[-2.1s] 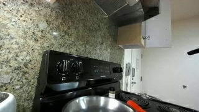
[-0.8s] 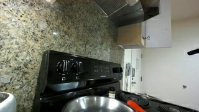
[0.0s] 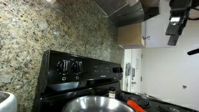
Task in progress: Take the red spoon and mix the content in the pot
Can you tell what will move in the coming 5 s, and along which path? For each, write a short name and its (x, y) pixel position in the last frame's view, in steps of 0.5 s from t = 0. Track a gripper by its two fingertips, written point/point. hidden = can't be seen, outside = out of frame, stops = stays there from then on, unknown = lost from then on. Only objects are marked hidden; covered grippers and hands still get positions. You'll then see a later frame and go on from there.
gripper: (172, 44)/(172, 35) (160, 60)/(152, 57) (160, 72)/(150, 71) (162, 80)/(151, 81) (161, 80)/(150, 80) (163, 88)/(152, 89) (163, 97)/(152, 99) (160, 101)/(153, 105) (165, 106)/(159, 110) outside (176, 109)/outside

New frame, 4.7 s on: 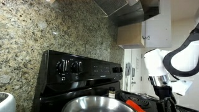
gripper: outside (177, 105)/outside (182, 106)/outside (185, 109)/outside outside outside outside outside outside outside outside

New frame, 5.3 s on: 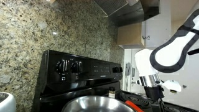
red spoon: (138, 109) (138, 109) (137, 109) (136, 109) (135, 109) (134, 109) (134, 109) (134, 109) (136, 108) (141, 105) (145, 99)
gripper: outside outside outside outside outside outside outside outside outside (151, 111)/(150, 111) (154, 103)/(152, 104)

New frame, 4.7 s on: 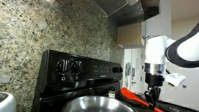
red spoon: (143, 103) (147, 97) (146, 95) (146, 93) (145, 90) (140, 83) (142, 84) (143, 84) (143, 85) (143, 86) (140, 86)
gripper: (152, 108)/(151, 109) (153, 101)/(152, 102) (150, 98)/(149, 99) (150, 98)/(149, 99) (147, 93)/(146, 94) (142, 85)/(140, 85) (143, 84)/(141, 84) (145, 86)/(143, 87) (145, 88)/(143, 88) (145, 89)/(143, 89) (141, 89)/(139, 89)

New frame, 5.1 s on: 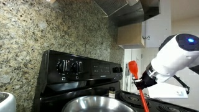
red spoon: (139, 86) (141, 78) (141, 76) (137, 79) (137, 81) (127, 76) (116, 70) (105, 64) (102, 63) (99, 63) (96, 64)
gripper: (140, 88)/(138, 88) (142, 80)/(139, 80) (141, 78)/(138, 78) (137, 81)/(134, 81) (137, 83)/(134, 83) (132, 86)/(129, 86) (124, 81)/(121, 82) (105, 67)/(101, 67) (106, 70)/(102, 70) (104, 69)/(101, 69) (96, 66)/(93, 65)

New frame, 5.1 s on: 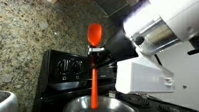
red spoon: (94, 65) (92, 66) (89, 71) (88, 76) (86, 80) (84, 85) (79, 94) (74, 102) (70, 103) (67, 102) (64, 100)
gripper: (95, 66)/(91, 66) (93, 66)/(89, 65) (90, 71)/(86, 69) (89, 75)/(85, 74) (89, 77)/(86, 76) (86, 83)/(82, 81) (80, 99)/(75, 95) outside/(62, 111) outside/(60, 109) outside/(56, 111) (64, 98)/(60, 93)

